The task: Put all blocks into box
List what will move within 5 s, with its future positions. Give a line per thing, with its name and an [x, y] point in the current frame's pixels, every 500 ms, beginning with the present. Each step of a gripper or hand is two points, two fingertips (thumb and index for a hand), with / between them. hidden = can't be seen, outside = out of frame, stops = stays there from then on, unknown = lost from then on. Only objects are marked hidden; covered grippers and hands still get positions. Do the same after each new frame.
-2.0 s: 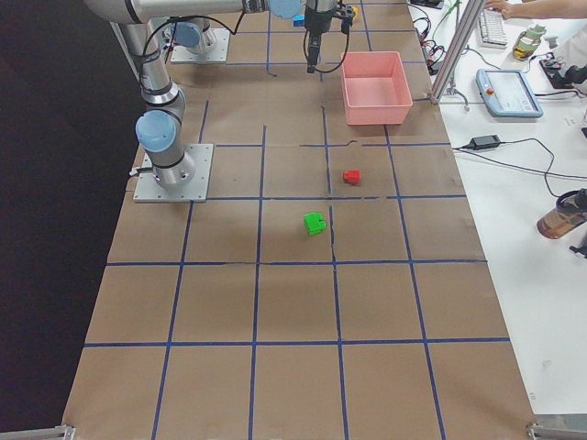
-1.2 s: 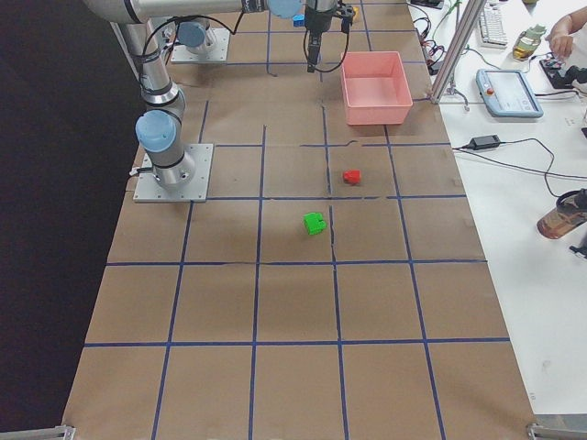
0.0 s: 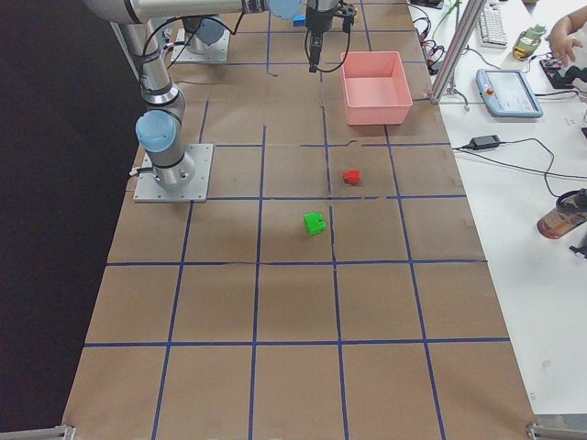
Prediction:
green block: [315, 223] [315, 223] [315, 223] [315, 223] [315, 223] [315, 223] [315, 223] [315, 223] [315, 223] [315, 223] [335, 178]
blue block: [302, 19] [302, 19] [302, 19] [302, 19] [302, 19] [308, 18] [329, 22] [352, 35] [366, 57] [362, 81] [362, 81]
robot's left gripper: outside [304, 7]/[305, 16] [304, 16]/[305, 25] [301, 18]/[302, 27] [300, 21]/[301, 28] [305, 20]/[306, 26] [328, 22]/[326, 28] [358, 34]/[352, 41] [369, 56]/[362, 64] [371, 50]/[362, 62] [365, 25]/[359, 37]
robot's right gripper: [315, 55]/[313, 73] [316, 56]/[314, 74] [321, 69]/[320, 88] [325, 91]/[328, 113] [330, 140]/[334, 165] [330, 181]/[337, 206] [324, 201]/[332, 224] [318, 210]/[327, 232] [314, 214]/[323, 235] [315, 215]/[321, 231] [342, 197]/[348, 213]

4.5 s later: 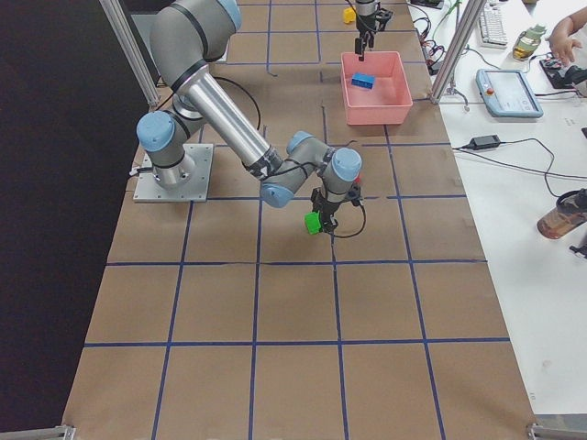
green block: [315, 223] [335, 178] [355, 133] [368, 98] [368, 83] [371, 98] hidden hidden hidden hidden [371, 103]
yellow block: [349, 15] hidden hidden hidden hidden [352, 13] [357, 21] [363, 33] [370, 45] [371, 55] [373, 65]
robot's left gripper: [371, 50]/[362, 62] [365, 25]/[359, 37] [350, 4]/[349, 16] [350, 4]/[352, 15] [346, 8]/[349, 19] [347, 12]/[349, 20] [350, 15]/[351, 18] [364, 22]/[363, 27] [368, 44]/[366, 48] [368, 53]/[364, 59] [359, 36]/[352, 48]
robot's right gripper: [315, 215]/[321, 231] [342, 197]/[348, 213] [368, 134]/[373, 150] [370, 84]/[372, 98] [373, 79]/[373, 92] [377, 82]/[377, 96] [384, 72]/[385, 89] [383, 93]/[387, 111] [367, 143]/[372, 164] [351, 158]/[353, 178] [346, 166]/[347, 185]

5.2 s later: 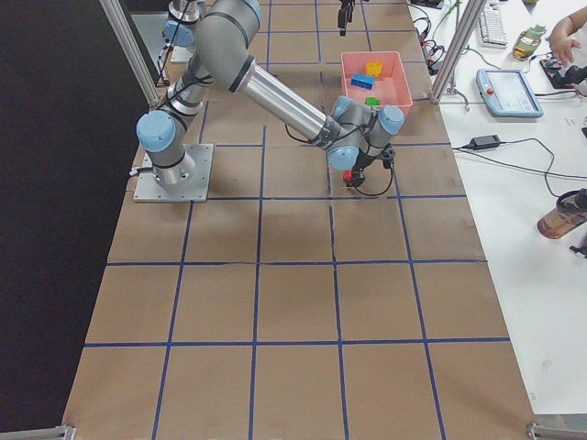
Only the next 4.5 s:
red block: [351, 176] [357, 168] [367, 145] [379, 104] [378, 82] [380, 85] [381, 88] stops
human hand: [573, 59]/[566, 66] [573, 51]/[565, 64] [573, 47]/[564, 63] [571, 47]/[564, 63] [571, 47]/[563, 63] [570, 47]/[563, 63] [569, 47]/[562, 63] [565, 42]/[559, 52] [559, 34]/[552, 31] [559, 35]/[552, 32]
robot's left gripper: [350, 27]/[344, 39] outside/[324, 10] outside outside outside stops
robot's right gripper: [347, 168]/[348, 186] [349, 174]/[349, 181] [365, 147]/[366, 155] [378, 95]/[378, 102] [374, 81]/[374, 87] [375, 86]/[375, 96] [378, 78]/[379, 95] [381, 73]/[382, 90] [361, 69]/[362, 87] [329, 62]/[329, 79]

